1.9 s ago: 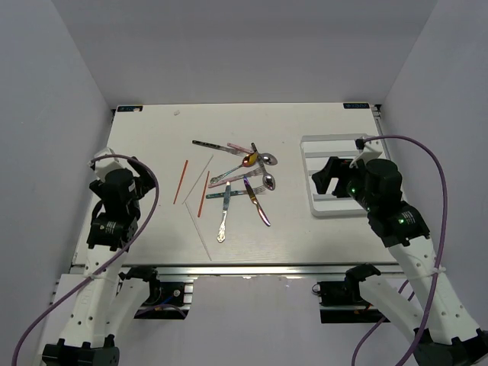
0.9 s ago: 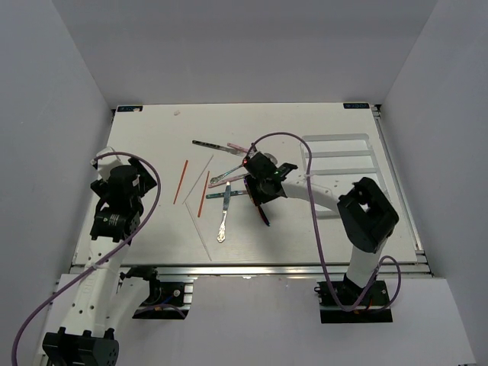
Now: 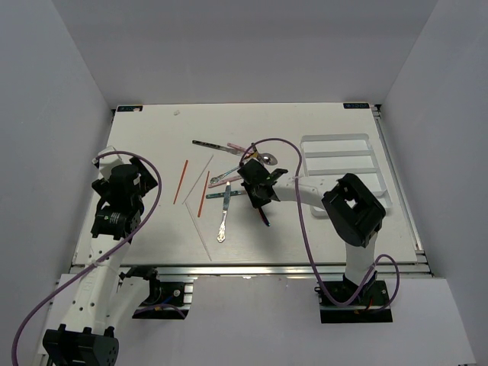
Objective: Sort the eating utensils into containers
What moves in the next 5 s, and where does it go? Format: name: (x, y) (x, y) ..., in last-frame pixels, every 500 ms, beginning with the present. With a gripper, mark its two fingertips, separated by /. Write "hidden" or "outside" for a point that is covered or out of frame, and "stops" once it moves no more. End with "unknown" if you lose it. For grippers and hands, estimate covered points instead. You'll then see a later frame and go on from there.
iridescent knife: (256, 202) (255, 206) (270, 190) (344, 174) (354, 191) (354, 199) stops
robot's left gripper: (120, 189)/(144, 174) (120, 189)/(144, 174) (120, 189)/(144, 174) (120, 189)/(144, 174) (120, 189)/(145, 174) (121, 189)/(145, 174) (162, 184)/(188, 177) (205, 204)/(226, 203) (214, 217)/(226, 217) (221, 216)/(223, 216) (234, 215)/(236, 215)
robot's right gripper: (257, 204)/(258, 204) (256, 212)/(258, 211) (264, 199)/(265, 199) (344, 170)/(345, 171) (353, 194)/(353, 196) (352, 187)/(354, 202) (333, 146)/(345, 161) (300, 171)/(318, 177) (298, 177)/(316, 182) (298, 175)/(317, 180) (264, 193)/(280, 198)

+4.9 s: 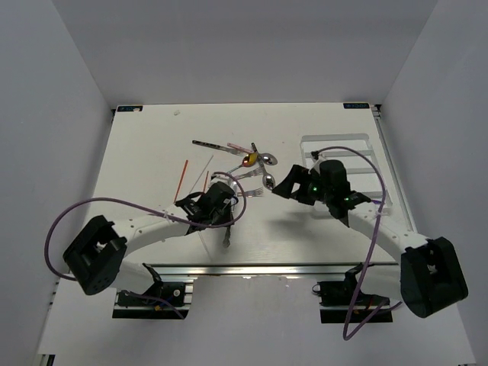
ornate silver knife: (230, 214) (242, 211) (278, 190) (327, 188) (347, 200) (347, 207) stops
green-handled fork: (233, 194) hidden (233, 194) (233, 194) (233, 194) (233, 194) (233, 194) (235, 196) (241, 204) (313, 168) (344, 169)
robot's left gripper: (229, 218)/(231, 219) (242, 215)/(244, 215) (226, 200)/(249, 201) (189, 191)/(216, 190) (191, 196)/(217, 196) (186, 196)/(213, 196) (144, 189)/(171, 179) stops
robot's right gripper: (273, 190)/(289, 195) (240, 191)/(254, 197) (266, 178)/(266, 178) (363, 174)/(363, 174) (370, 192)/(370, 192) (370, 166)/(380, 188) (233, 180)/(248, 166) (227, 199)/(231, 189) (236, 204)/(236, 203) (294, 142)/(296, 142) (351, 171)/(352, 173)

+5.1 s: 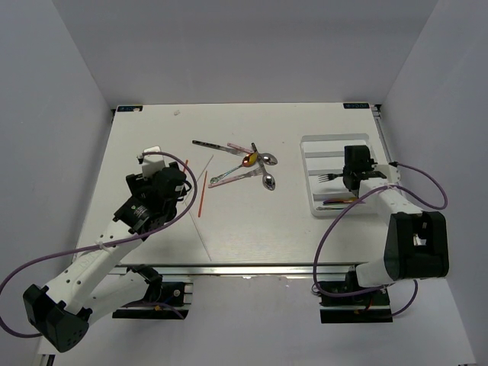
pink-handled fork: (236, 178) (236, 178) (236, 178) (236, 178) (236, 179) (239, 193) (300, 168) (347, 161) (353, 177) (349, 181) (349, 181)
iridescent gold spoon: (235, 169) (235, 169) (235, 169) (235, 169) (235, 169) (236, 159) stops
robot's left gripper: (144, 189)/(172, 181) (145, 189)/(172, 181) (141, 189)/(168, 180) (141, 189)/(168, 180) (142, 189)/(170, 181) (143, 189)/(171, 180) (144, 189)/(171, 180) (144, 188)/(172, 180) (145, 189)/(172, 181) (151, 188)/(178, 181) (176, 143)/(199, 129)
robot's right gripper: (352, 173)/(353, 174) (329, 145)/(341, 163) (229, 181)/(236, 162) (234, 183)/(235, 168) (234, 184)/(234, 176) (238, 193)/(238, 193) (280, 141)/(280, 139) (348, 173)/(348, 174) (359, 178)/(359, 180) (356, 155)/(356, 177) (341, 137)/(352, 155)

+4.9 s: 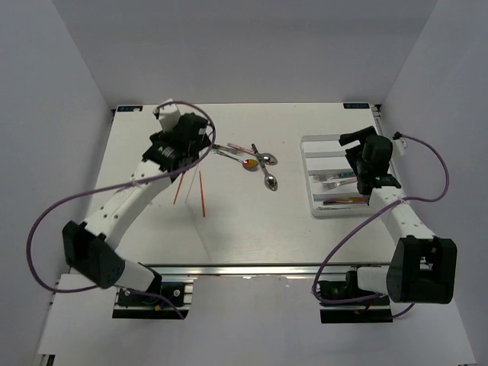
black-handled fork: (219, 147) (219, 147) (219, 147) (219, 147) (218, 147) (218, 146) (220, 147) (240, 143) (262, 161) (274, 165) (337, 161)
robot's left gripper: (173, 151)/(197, 138) (195, 137)/(209, 122) (205, 139)/(214, 126) (209, 147)/(216, 138) (211, 147)/(215, 141) (212, 145)/(214, 143) (215, 146)/(216, 144) (228, 130)/(230, 129) (270, 160)/(272, 160) (275, 158)/(277, 159) (204, 155)/(229, 148)
robot's right gripper: (343, 136)/(353, 156) (327, 173)/(342, 187) (318, 183)/(334, 194) (316, 186)/(331, 196) (315, 188)/(330, 198) (314, 187)/(329, 197) (307, 188)/(321, 195) (289, 160)/(300, 160) (275, 136)/(287, 141) (273, 142)/(273, 143) (359, 147)/(359, 149)

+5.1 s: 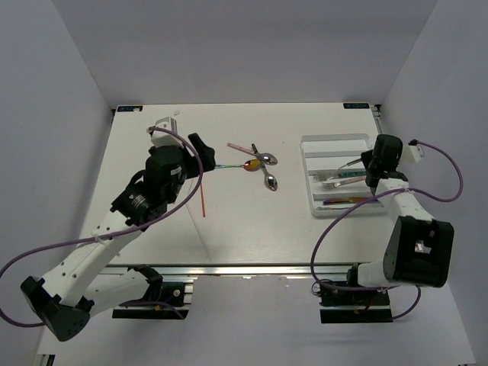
black-handled fork: (361, 160) (350, 170) (340, 181) stops
black-handled spoon: (265, 168) (265, 168) (265, 168) (265, 168) (265, 168) (268, 151) (338, 159) (344, 156) (343, 158) stops
robot's left gripper: (188, 157)/(213, 150) (182, 172)/(208, 168) (160, 167)/(189, 161) (135, 189)/(164, 180) (140, 187)/(168, 179) stops
robot's right gripper: (368, 154)/(368, 155) (362, 149)/(371, 170) (282, 120)/(302, 123) (259, 170)/(269, 167) (262, 171)/(265, 169) (268, 154)/(269, 153) (338, 159)/(339, 161) (341, 151)/(342, 155) (312, 111)/(326, 126) (242, 152)/(253, 139) (250, 155)/(255, 145)

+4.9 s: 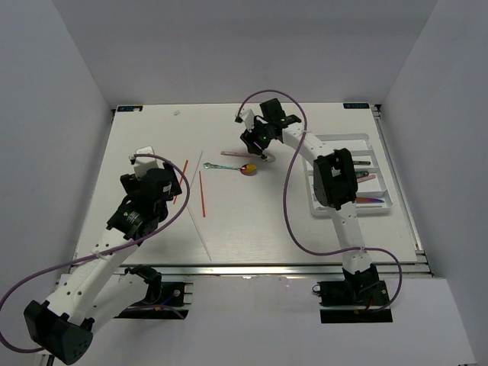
pink-handled spoon: (249, 156) (252, 154) (260, 140) (331, 141) (341, 144) (338, 146) stops
robot's right gripper: (248, 152)/(254, 142) (256, 157)/(257, 154) (262, 153)/(263, 152) (346, 139)/(347, 141) (343, 152)/(343, 153) (340, 134)/(345, 152) (318, 116)/(331, 132) (314, 115)/(333, 119) (324, 127)/(337, 127) (327, 138)/(333, 138) (330, 145)/(333, 145)

